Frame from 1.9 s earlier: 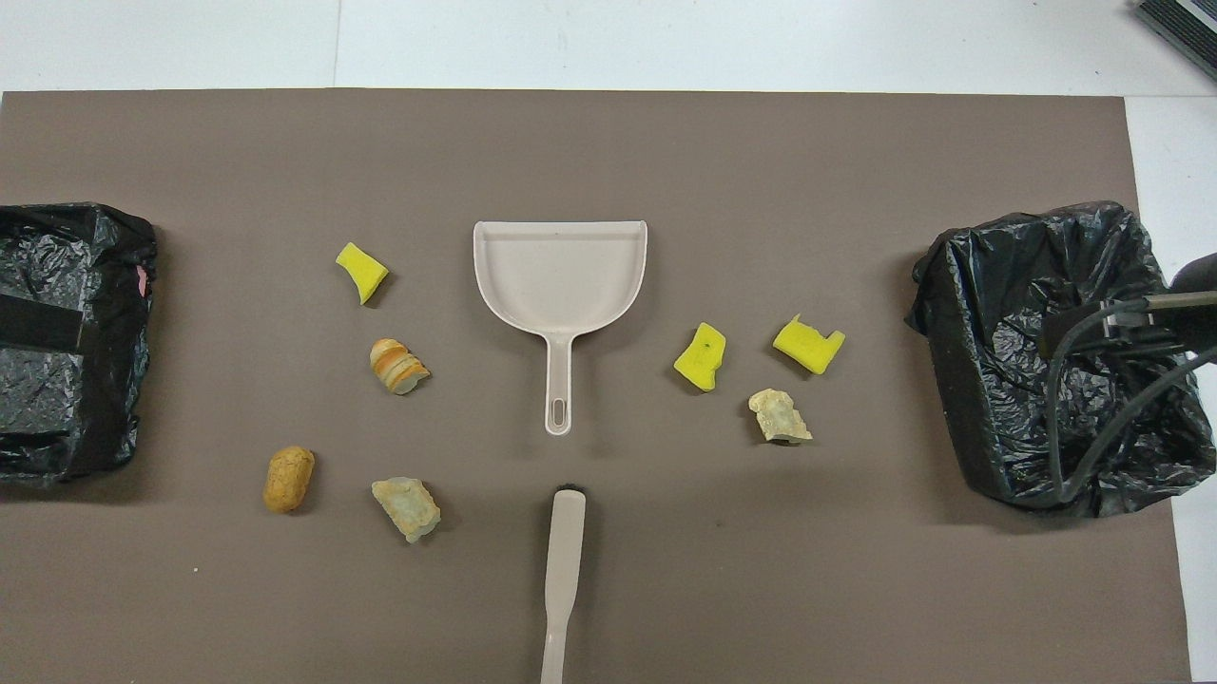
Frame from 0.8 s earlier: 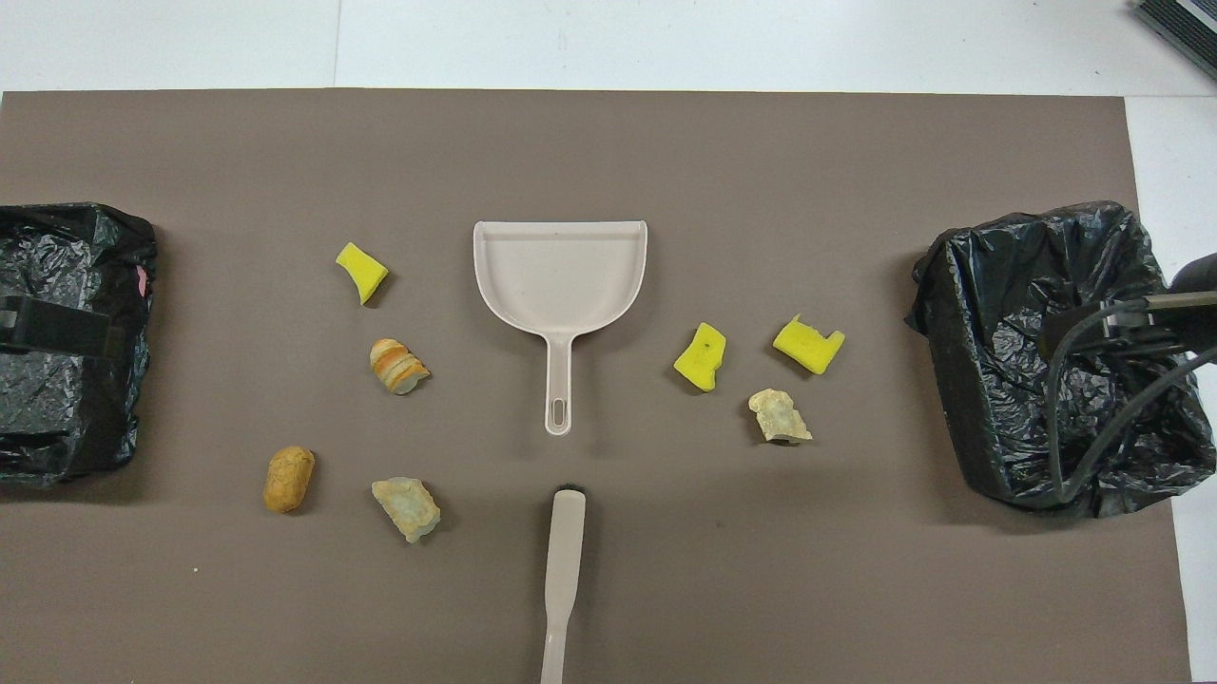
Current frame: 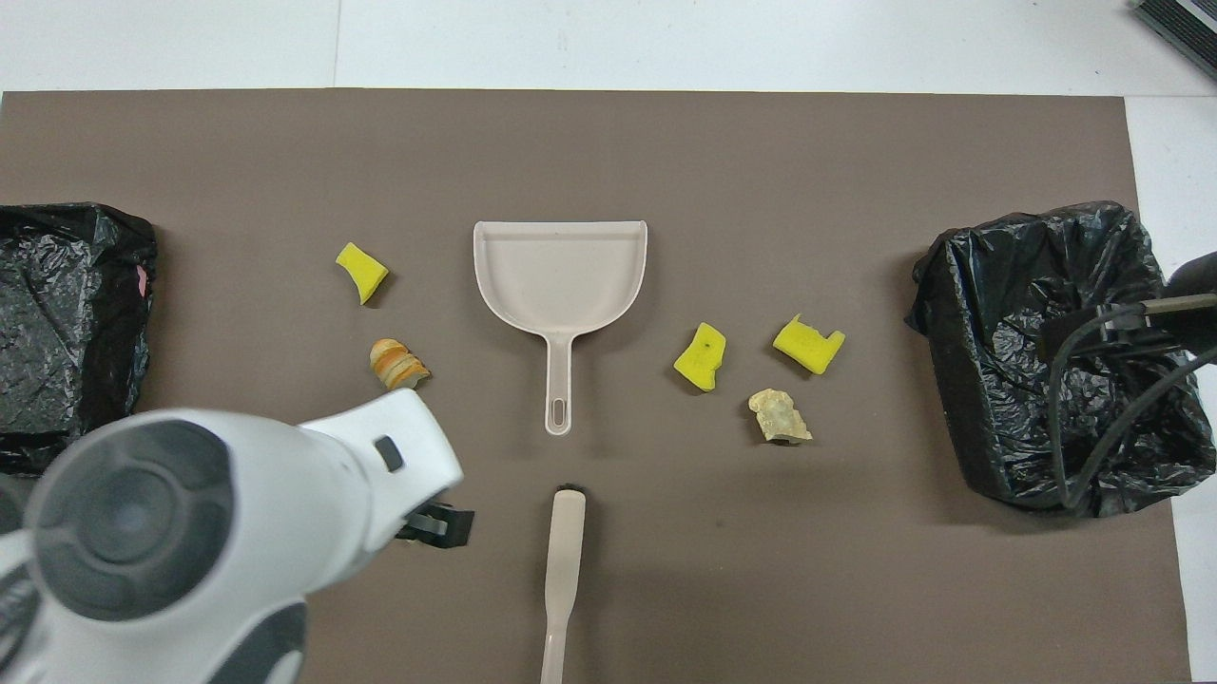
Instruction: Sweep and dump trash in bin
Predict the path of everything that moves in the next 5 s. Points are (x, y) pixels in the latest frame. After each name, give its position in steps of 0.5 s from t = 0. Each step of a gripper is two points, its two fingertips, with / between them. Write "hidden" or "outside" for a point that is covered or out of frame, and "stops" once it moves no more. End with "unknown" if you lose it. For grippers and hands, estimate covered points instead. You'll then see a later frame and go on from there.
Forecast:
beige dustpan: (559, 308) (559, 308) (559, 308) (559, 308) (559, 308) (559, 308) (559, 308) (559, 308) (562, 305) (581, 304) (608, 306)
beige hand brush: (561, 587) (561, 587) (561, 587) (554, 589) (502, 574) (411, 527) (297, 479) (239, 445) (245, 502) (289, 489) (347, 430)
brown oval bread roll: hidden (289, 479) (289, 479) (289, 479) (289, 479) (289, 479) hidden (289, 479) (289, 479) (319, 449) (365, 403)
left gripper: (474, 513)/(466, 545) (537, 628)/(573, 629) (538, 645)/(569, 645) (524, 639)/(541, 646) (482, 625)/(499, 629) (399, 571)/(418, 572) (292, 516)/(311, 515) (235, 481)/(254, 479) (245, 526)/(261, 518) (292, 510)/(307, 498) (353, 453)/(368, 441)
right gripper: (1040, 325)/(1044, 359) (951, 310)/(957, 344) (821, 304)/(828, 337) (819, 304)/(827, 336) (787, 308)/(795, 340) (690, 313)/(696, 343) (560, 360)/(588, 368) (543, 383)/(572, 383) (554, 383)/(575, 382) (604, 374)/(619, 366) (672, 362)/(685, 347)

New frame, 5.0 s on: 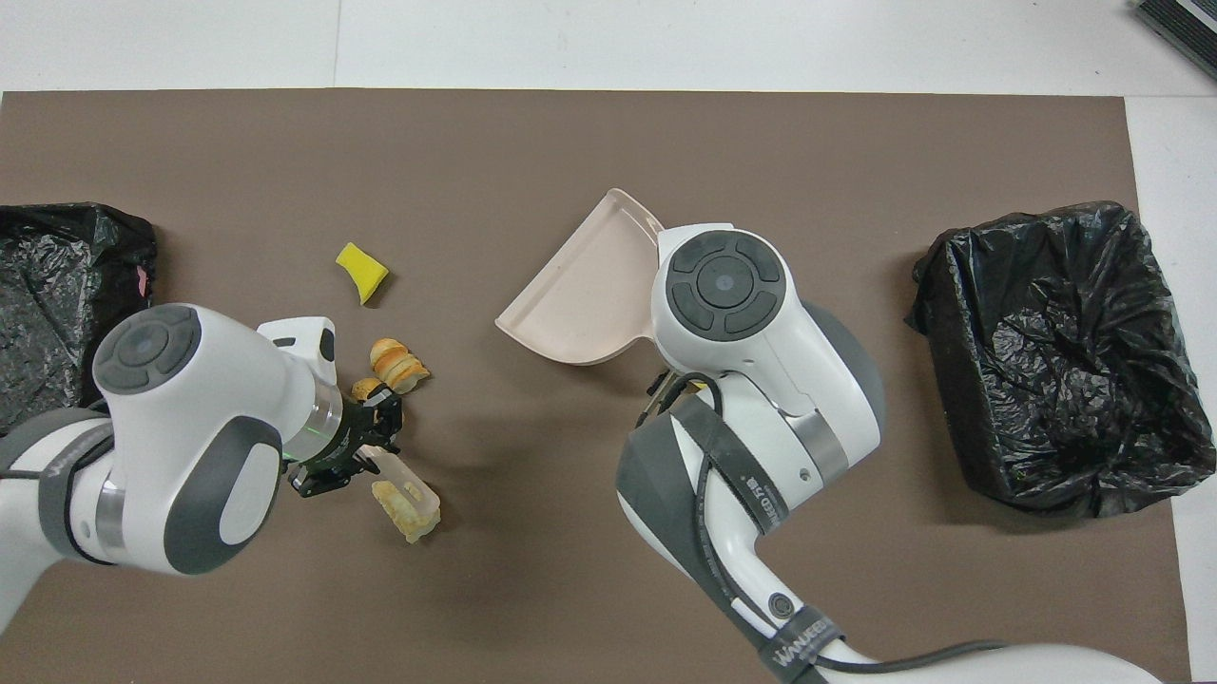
beige dustpan: (608, 304) (603, 371) (603, 401) (601, 408) (601, 403) (601, 401) (602, 398) (603, 392) stops
beige hand brush: (346, 427) (383, 520) (435, 557) (435, 527) (427, 467) (440, 462) (434, 438) (369, 375) (284, 295) (303, 293) (362, 329)
yellow sponge wedge: (361, 272) (361, 272) (361, 272) (361, 272) (361, 272) (361, 272) (361, 272) (361, 272) (361, 272) (373, 280) (413, 313)
striped mini croissant: (397, 365) (397, 365) (397, 365) (397, 365) (430, 303) (441, 283) (441, 283) (441, 283) (441, 283) (441, 283) (461, 290)
brown oval bread roll: (365, 403) (374, 412) (375, 412) (375, 412) (409, 347) (421, 327) (422, 329) (422, 329) (422, 329) (422, 329) (436, 350)
croissant piece with pale underside: (405, 507) (405, 507) hidden hidden hidden (420, 384) (446, 389) (466, 393) stops
left gripper: (352, 450)/(367, 439) (387, 537)/(400, 524) (442, 574)/(453, 559) (442, 543)/(454, 528) (426, 491)/(444, 485) (429, 487)/(448, 488) (417, 469)/(436, 474) (347, 409)/(366, 415) (257, 324)/(274, 331) (276, 317)/(292, 326) (335, 351)/(350, 360)
right gripper: (671, 361)/(685, 346) (690, 387)/(692, 370) stops

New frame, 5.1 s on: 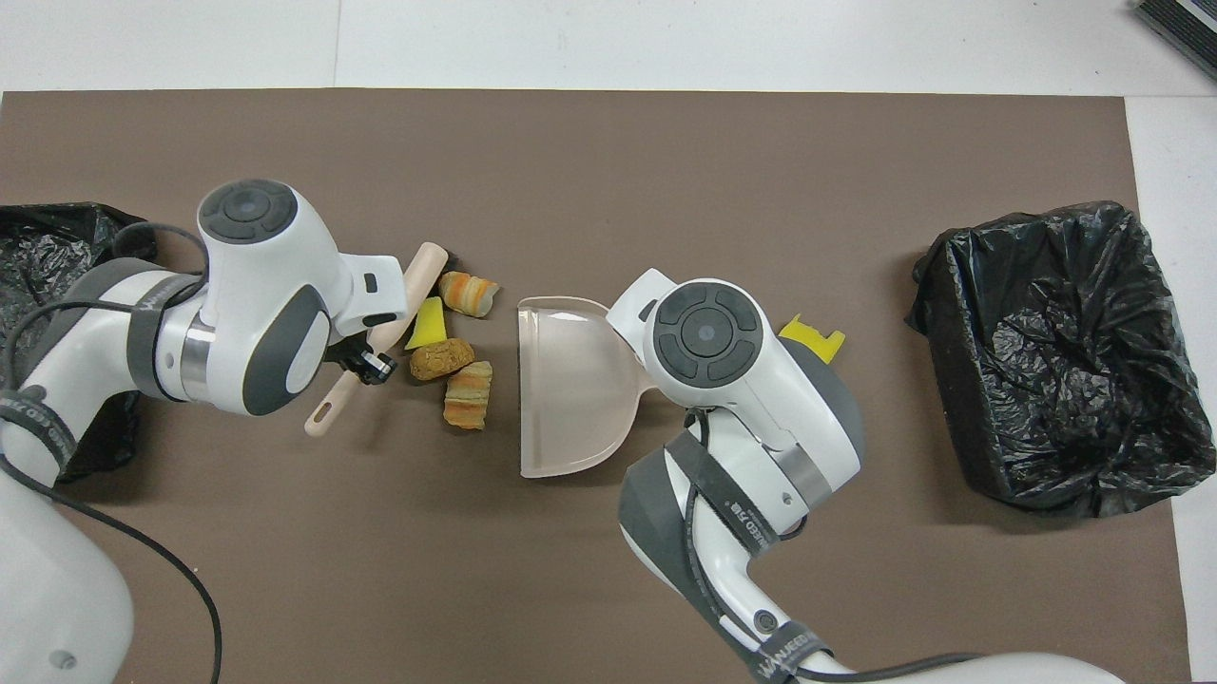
beige dustpan: (605, 386) (611, 380) (614, 387) (614, 418) (610, 443) (612, 444) (631, 432) (647, 412) (782, 338) (1051, 299) (1150, 350)
beige hand brush: (378, 340) (521, 444) (507, 475) (478, 542) (494, 572) (545, 537) (530, 521) (495, 496) (437, 481) (437, 540) (504, 574)
yellow sponge wedge: (426, 323) (571, 420) (594, 427) (597, 459) (602, 484) (621, 486) (638, 472) (654, 451) (777, 386) (1035, 354) (1138, 397)
striped mini croissant: (468, 293) (597, 344) (606, 349) (602, 379) (597, 403) (600, 408) (619, 393) (635, 371) (763, 300) (1026, 261) (1116, 306)
brown oval bread roll: (441, 357) hidden hidden hidden (507, 423) (535, 397) (558, 385) (572, 365) (700, 283) (965, 235) (1050, 286)
croissant piece with pale underside: (466, 393) (485, 494) (487, 492) (505, 476) (530, 488) (588, 471) (606, 459) (621, 438) (741, 366) (994, 329) (1088, 372)
left gripper: (352, 361)/(367, 371) (501, 467)/(518, 474) (491, 501)/(510, 503) (476, 561)/(495, 555) (488, 592)/(506, 588) (531, 568)/(549, 570) (515, 553)/(534, 557) (481, 526)/(500, 528) (423, 510)/(442, 512) (424, 571)/(443, 573) (491, 623)/(510, 623)
right gripper: (687, 391)/(687, 374) (693, 384)/(693, 366) (697, 384)/(696, 367) (693, 412)/(691, 395) (689, 439)/(687, 422) (693, 441)/(691, 424) (731, 425)/(729, 408) (765, 399)/(763, 382) (927, 339)/(926, 321) (1206, 321)/(1206, 298) outside

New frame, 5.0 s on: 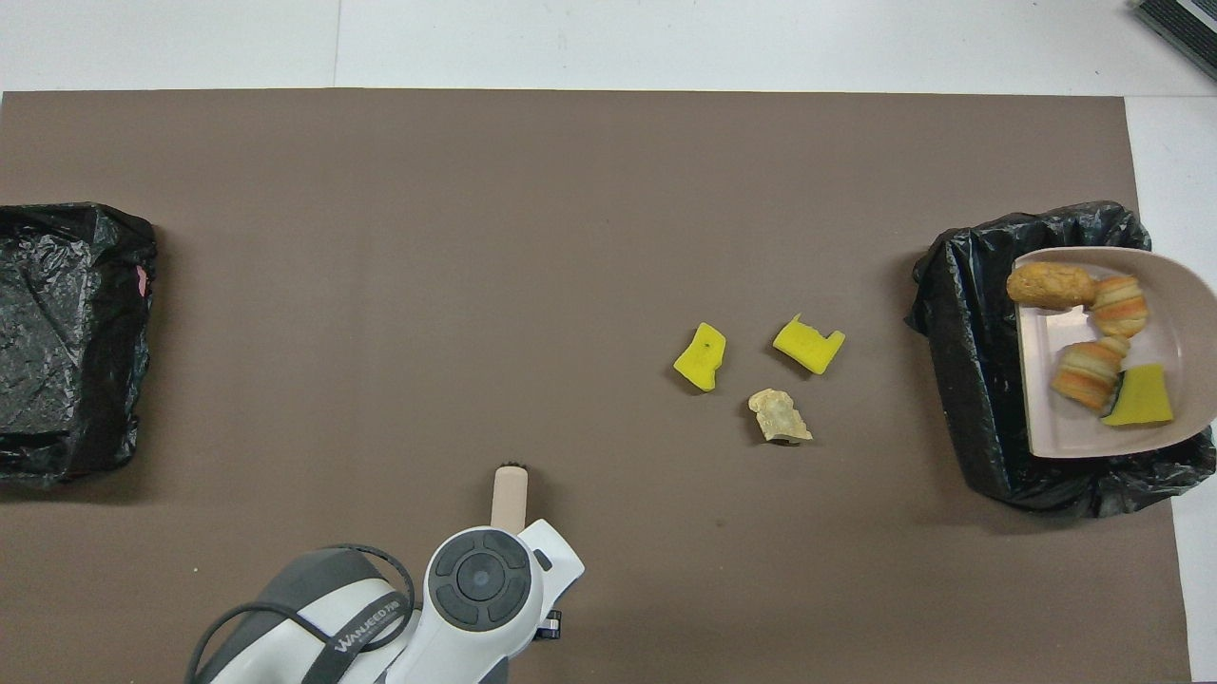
beige dustpan: (1148, 350) (1186, 353) (1196, 362) (1159, 358) (1038, 320) (814, 282) (637, 282) (552, 282) stops
beige hand brush: (504, 574) (521, 579) stops
yellow sponge wedge: (1139, 397) (1109, 386) (1079, 403) (1086, 408) (1086, 408) hidden (1086, 408) stops
striped mini croissant: (1118, 306) (1057, 310) (1034, 312) (1034, 312) hidden hidden (1034, 312) stops
brown oval bread roll: (1052, 285) (1009, 333) (1002, 336) (1002, 336) hidden hidden (1002, 336) stops
croissant piece with pale underside: (1090, 372) (1040, 371) (1042, 369) (1042, 369) hidden hidden (1042, 369) stops
left gripper: (491, 623)/(510, 623) (509, 627)/(528, 627) (513, 622)/(535, 622) (524, 602)/(550, 608) (523, 509)/(522, 538) (248, 367)/(243, 397) (180, 344)/(173, 374) (163, 342)/(155, 372) stops
right gripper: outside outside outside outside outside (802, 357)/(821, 352) (637, 352)/(656, 350) (535, 348)/(559, 349) (496, 449)/(528, 452) (477, 605)/(514, 608) (509, 654)/(540, 654)

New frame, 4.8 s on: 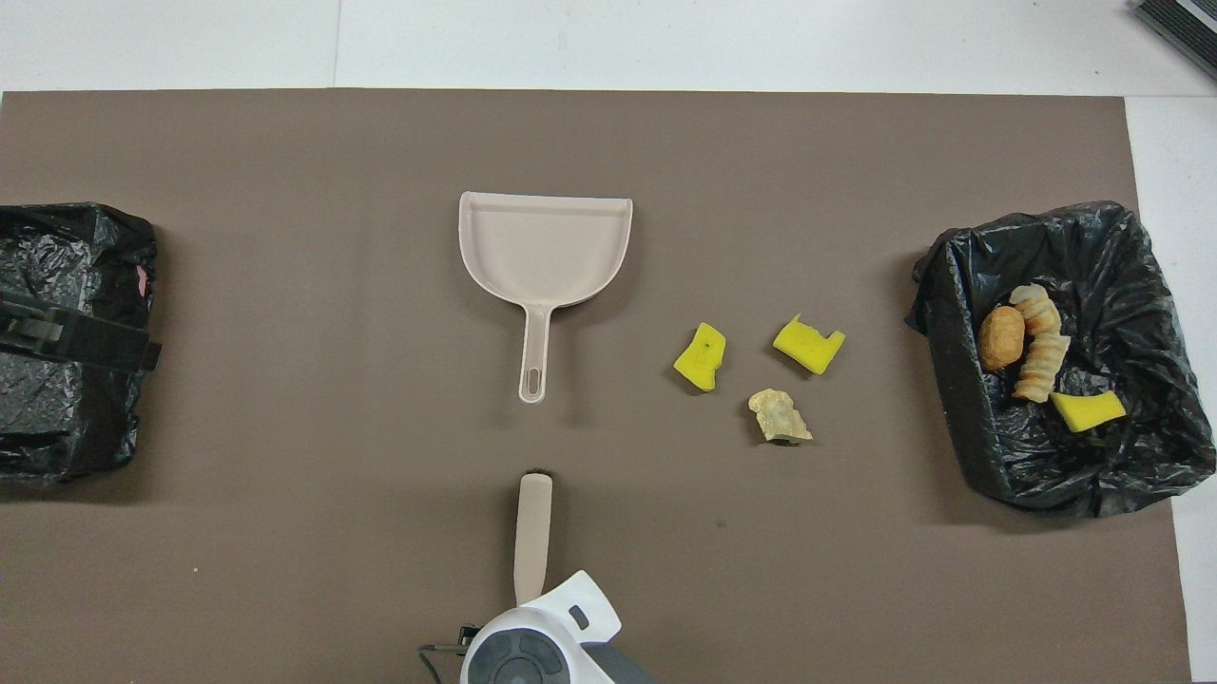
beige hand brush: (529, 578) (529, 578) (599, 548) (709, 500) (836, 453) (856, 444) (826, 441) (831, 430) (833, 431) (834, 441) (808, 453)
notched yellow sponge piece: (808, 344) (808, 344) (808, 344) (808, 344) (808, 344) (798, 339) (761, 330) stops
left gripper: (162, 342)/(154, 372) (162, 342)/(154, 372) (162, 342)/(154, 372) (162, 342)/(154, 372) (164, 342)/(156, 372) (307, 336)/(300, 368) (526, 328)/(520, 357) (531, 324)/(560, 332) (528, 323)/(558, 327) (524, 329)/(547, 333) (497, 337)/(514, 346)
right gripper: (506, 655)/(544, 655) (515, 652)/(533, 652) (578, 615)/(597, 617) (688, 552)/(707, 556) (828, 486)/(847, 485) (857, 478)/(876, 473) (833, 482)/(852, 476) (835, 471)/(854, 466) (837, 472)/(856, 467) (840, 485)/(859, 479) (814, 497)/(833, 491)

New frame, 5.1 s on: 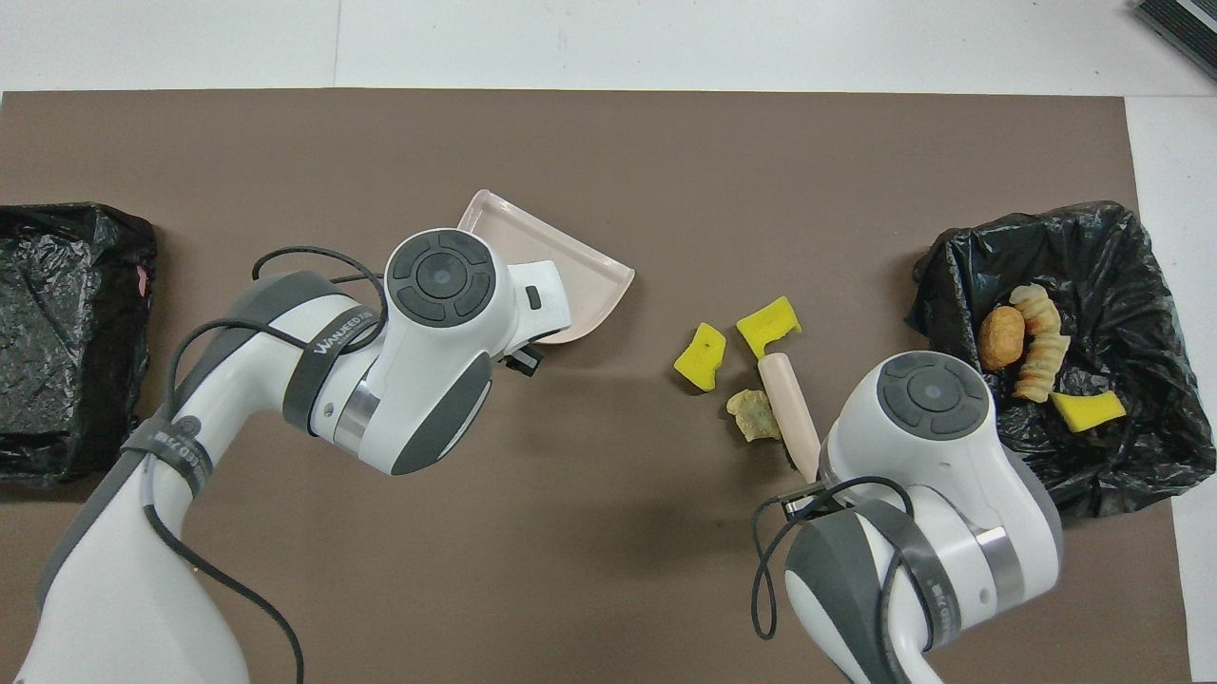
beige dustpan: (527, 293) (508, 322) (516, 354) (523, 378) (527, 384) (532, 390) (531, 399) stops
beige hand brush: (804, 454) (841, 434) (856, 399) (861, 370) (851, 361) (786, 384) (832, 410) (773, 421) (659, 430) (625, 422) (791, 382)
yellow sponge chunk: (700, 355) (700, 355) (700, 355) (700, 355) (700, 355) (678, 359) (675, 359) (675, 359) (605, 370) (534, 363) (529, 365)
notched yellow sponge piece: (768, 325) (781, 312) (791, 314) (797, 315) (797, 315) (734, 340) (819, 333) (801, 332) (804, 332) stops
pale pastry scrap: (757, 414) (761, 414) (761, 414) (761, 414) (761, 414) (749, 421) (749, 414) (726, 423) (624, 435) (551, 435) (548, 437)
left gripper: (493, 338)/(510, 348) (452, 349)/(463, 366) (455, 364)/(462, 383) (461, 377)/(465, 396) (466, 382)/(470, 401) (471, 388)/(475, 407) (468, 397)/(472, 417) (465, 400)/(469, 419) (464, 401)/(468, 420) stops
right gripper: (810, 498)/(829, 492) (842, 477)/(861, 472) (861, 448)/(880, 443) (872, 419)/(890, 412) (866, 399)/(883, 389) (797, 429)/(815, 421) (835, 452)/(854, 446) (774, 467)/(793, 463) (655, 471)/(674, 469) (617, 455)/(636, 454) (784, 410)/(802, 408)

